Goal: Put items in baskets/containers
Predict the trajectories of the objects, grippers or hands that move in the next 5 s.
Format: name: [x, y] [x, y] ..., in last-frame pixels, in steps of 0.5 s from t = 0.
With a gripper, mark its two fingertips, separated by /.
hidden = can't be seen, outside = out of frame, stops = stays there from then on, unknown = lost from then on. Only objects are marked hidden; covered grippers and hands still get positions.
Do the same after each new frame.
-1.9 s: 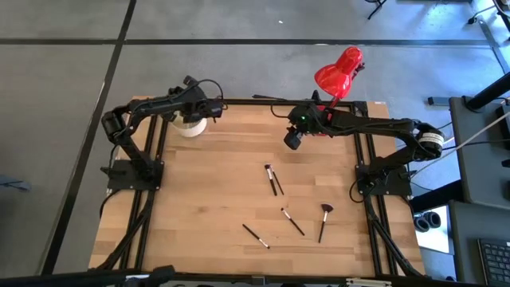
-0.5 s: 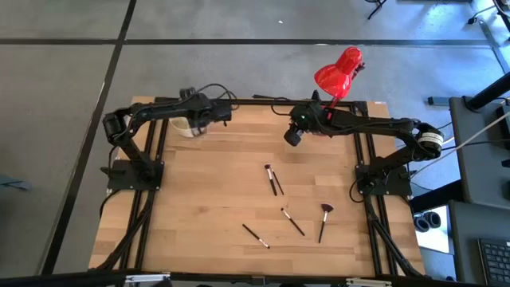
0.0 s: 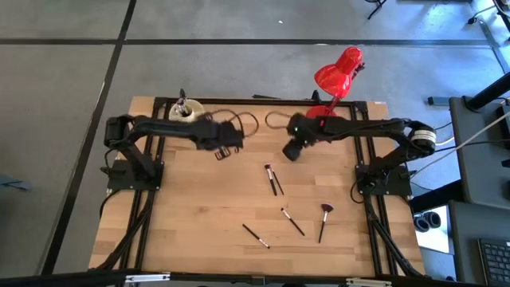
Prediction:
fan makeup brush: [324, 222] [324, 222] [324, 222] [324, 222] [325, 225] [308, 203] hidden hidden [189, 98] [189, 105] [190, 109]
robot's left gripper: [215, 131]/[217, 135] [251, 162]/[253, 164] [247, 166]/[248, 169] [247, 169]/[249, 172] [247, 169]/[249, 172] [242, 171]/[243, 174] [210, 141]/[211, 142] [184, 119]/[184, 119] [179, 114]/[179, 114] stops
robot's right gripper: [289, 145]/[293, 140] [319, 182]/[324, 176] [321, 205]/[332, 201] [321, 215]/[330, 211] [318, 214]/[322, 211] [301, 192]/[301, 192] [249, 131]/[249, 131] [210, 104]/[211, 104] [194, 88]/[194, 88] [194, 97]/[196, 94] [196, 98]/[201, 89]

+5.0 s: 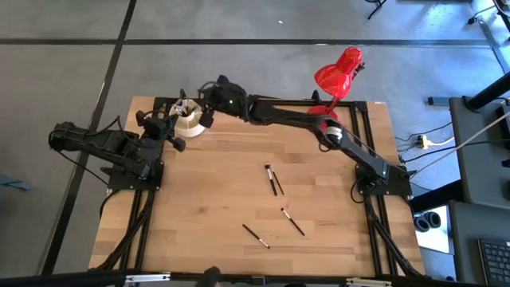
thick makeup brush: [272, 180] [272, 180] [272, 180] [272, 180] [272, 179] [268, 172] [259, 158] [250, 144] hidden hidden hidden
thin makeup brush: [277, 181] [277, 181] [277, 181] [277, 181] [277, 181] [280, 179] [286, 175] [292, 171] [298, 167] stops
robot's left gripper: [178, 114]/[179, 115] [187, 123]/[189, 125] [224, 135]/[225, 137] [268, 156]/[268, 159] [272, 167]/[268, 172] [264, 162]/[261, 165] [260, 156]/[260, 156] [242, 128]/[241, 128] [194, 89]/[194, 89] [168, 81]/[168, 81] [166, 93]/[166, 93]
robot's right gripper: [196, 98]/[201, 89] [220, 134]/[221, 130] [256, 152]/[257, 148] [282, 134]/[283, 131] [302, 123]/[304, 121] [309, 125]/[310, 123] [309, 125]/[311, 123] [309, 125]/[311, 123] [311, 122]/[312, 121] stops

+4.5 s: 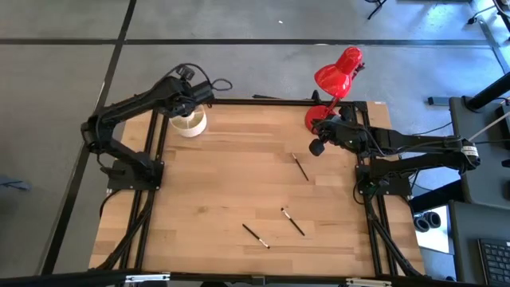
thin makeup brush: [300, 167] [300, 167] [300, 167] [300, 167] [300, 167] [300, 167] [302, 166] [297, 163] [280, 163] [262, 163] [252, 163]
robot's left gripper: [168, 81]/[168, 81] [166, 93]/[166, 93] [170, 94]/[168, 96] [182, 93]/[181, 99] [195, 108]/[199, 112] [226, 142]/[229, 146] [240, 154]/[243, 158] [243, 159]/[246, 163] [239, 159]/[241, 163] [242, 161]/[245, 167] [253, 160]/[256, 169]
robot's right gripper: [311, 121]/[313, 119] [311, 120]/[312, 119] [310, 120]/[312, 118] [304, 129]/[306, 127] [295, 141]/[301, 134] [289, 154]/[296, 147] [289, 158]/[293, 154] [284, 155]/[284, 155] [255, 154]/[255, 153] [250, 152]/[250, 152] [248, 157]/[248, 157]

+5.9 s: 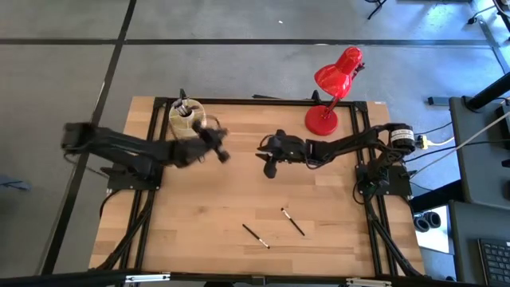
small round-tipped makeup brush: [292, 222] [292, 222] [292, 222] [292, 222] [292, 222] [293, 221] [293, 220] [294, 218] [269, 187] [261, 191] [261, 191]
robot's left gripper: [228, 130]/[228, 131] [189, 102]/[190, 102] [183, 105]/[185, 106] [179, 103]/[186, 105] [193, 107]/[201, 112] [224, 136]/[227, 144] [235, 149]/[238, 156] [239, 150]/[243, 158] [249, 164]/[250, 172] [255, 179]/[254, 188] [255, 178]/[254, 185]
robot's right gripper: [255, 154]/[257, 149] [257, 152]/[259, 147] [257, 152]/[260, 148] [265, 170]/[267, 166] [276, 190]/[277, 186] [281, 211]/[283, 206] [284, 220]/[286, 215] [282, 216]/[282, 216] [264, 182]/[264, 181] [256, 186]/[256, 186] [256, 185]/[256, 185]

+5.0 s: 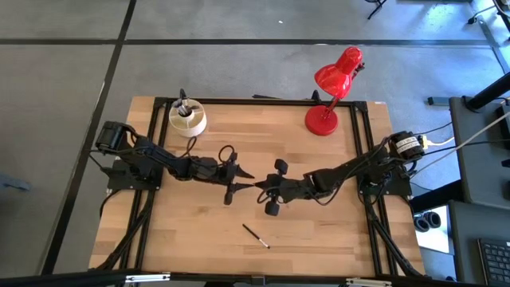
small round-tipped makeup brush: [261, 191] [261, 189] [255, 190] [245, 192] [245, 194] [246, 194] [247, 194] [249, 194] hidden hidden hidden
robot's left gripper: [255, 178]/[254, 185] [254, 181]/[254, 181] [254, 180]/[254, 180] [233, 188]/[233, 193] [231, 193]/[232, 199] [232, 195]/[233, 201] [232, 199]/[232, 202] [235, 200]/[235, 200] [207, 160]/[207, 160] [177, 113]/[177, 113] [163, 114]/[163, 114]
robot's right gripper: [256, 185]/[256, 185] [256, 185]/[256, 183] [258, 181]/[258, 181] [274, 175]/[276, 171] stops

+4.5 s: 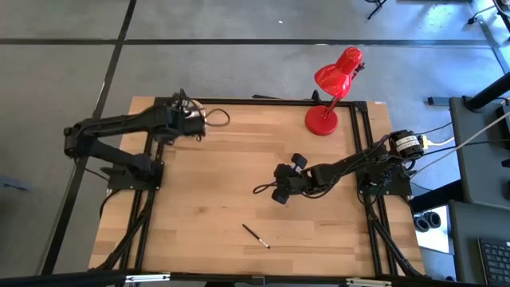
robot's left gripper: [177, 113]/[177, 113] [163, 114]/[163, 114] [159, 103]/[159, 104] [181, 98]/[181, 101] [236, 169]/[235, 172] [253, 205]/[250, 210] [254, 217]/[250, 224] [256, 225]/[253, 232] [261, 235]/[258, 242] [258, 238]/[256, 244] [259, 225]/[258, 227]
robot's right gripper: [276, 177]/[278, 173] [276, 177]/[278, 173] [276, 177]/[278, 173] [279, 178]/[281, 174] [285, 180]/[287, 176] [284, 182]/[285, 179] [281, 178]/[283, 175] [281, 177]/[283, 174] [282, 187]/[284, 183] [284, 194]/[286, 191] [287, 199]/[290, 196]

